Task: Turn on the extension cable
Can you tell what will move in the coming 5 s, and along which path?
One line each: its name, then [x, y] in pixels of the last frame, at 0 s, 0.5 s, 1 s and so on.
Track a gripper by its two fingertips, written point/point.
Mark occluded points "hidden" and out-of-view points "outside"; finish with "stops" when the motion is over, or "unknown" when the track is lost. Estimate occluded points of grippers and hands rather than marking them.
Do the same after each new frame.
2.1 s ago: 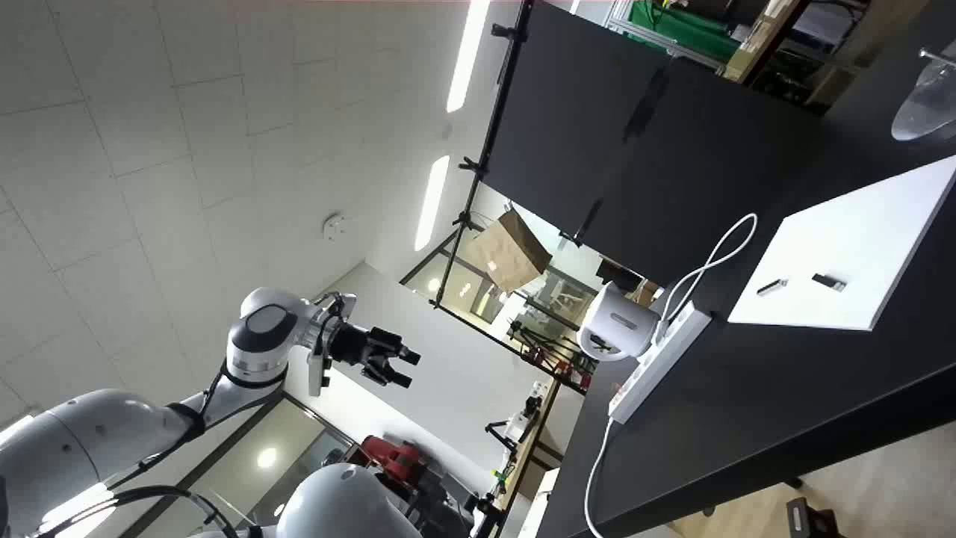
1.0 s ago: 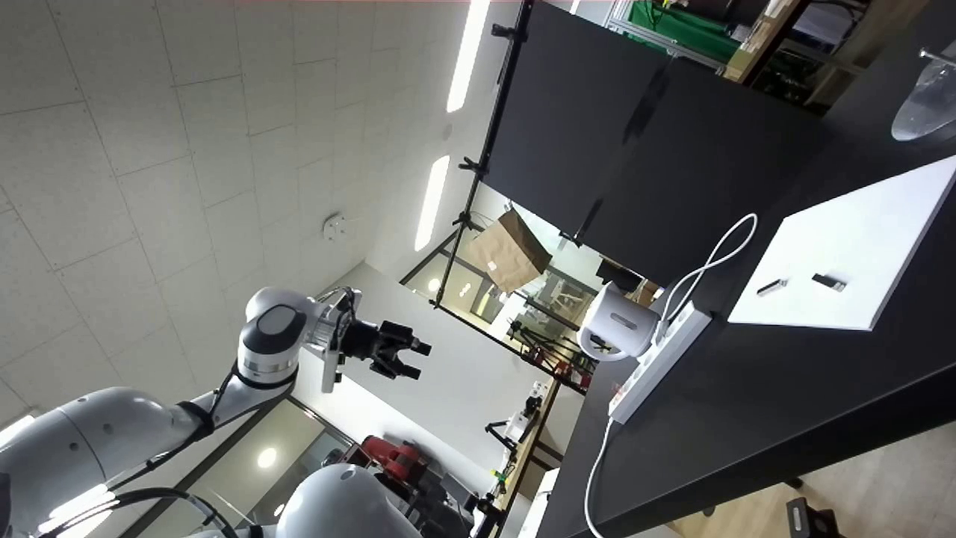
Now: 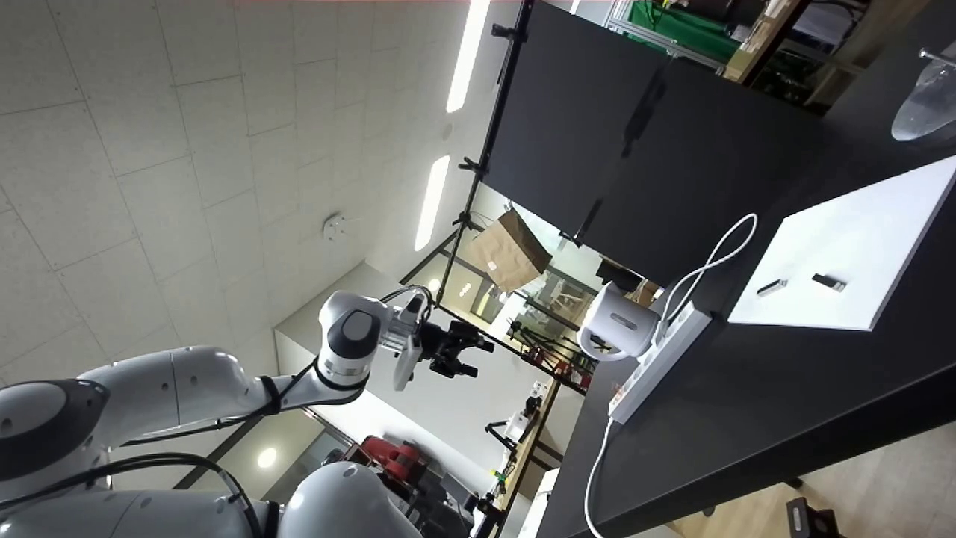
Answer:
gripper: [492, 349]/[478, 373] [492, 349]/[477, 373] [507, 351]/[491, 378] [550, 360]/[540, 378] [577, 373]/[575, 376] [574, 374]/[574, 374] [581, 378]/[581, 379] [594, 377]/[594, 378] [606, 386]/[606, 386] [606, 399]/[606, 400] [608, 399]/[608, 399]

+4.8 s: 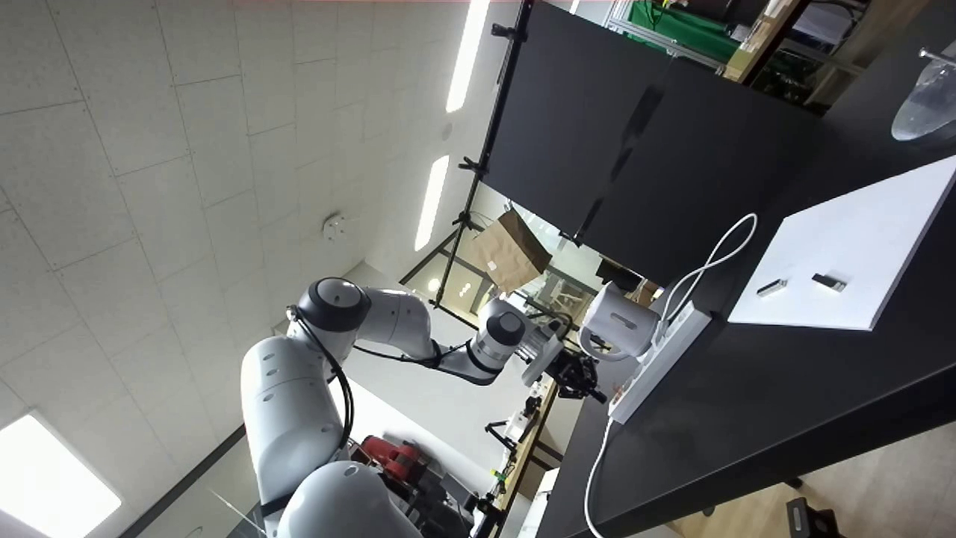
white power strip: [659, 363] [659, 363] [659, 363] [659, 363] [659, 363] [659, 363] [659, 363] [655, 371] [650, 384] stops
gripper: [607, 400]/[607, 400] [611, 399]/[611, 399] [617, 399]/[617, 399] [619, 399]/[619, 399] [619, 399]/[619, 399] [620, 397]/[620, 398] [620, 397]/[620, 397] [616, 404]/[616, 404] [610, 427]/[610, 428] [611, 433]/[611, 434] [598, 413]/[597, 414]

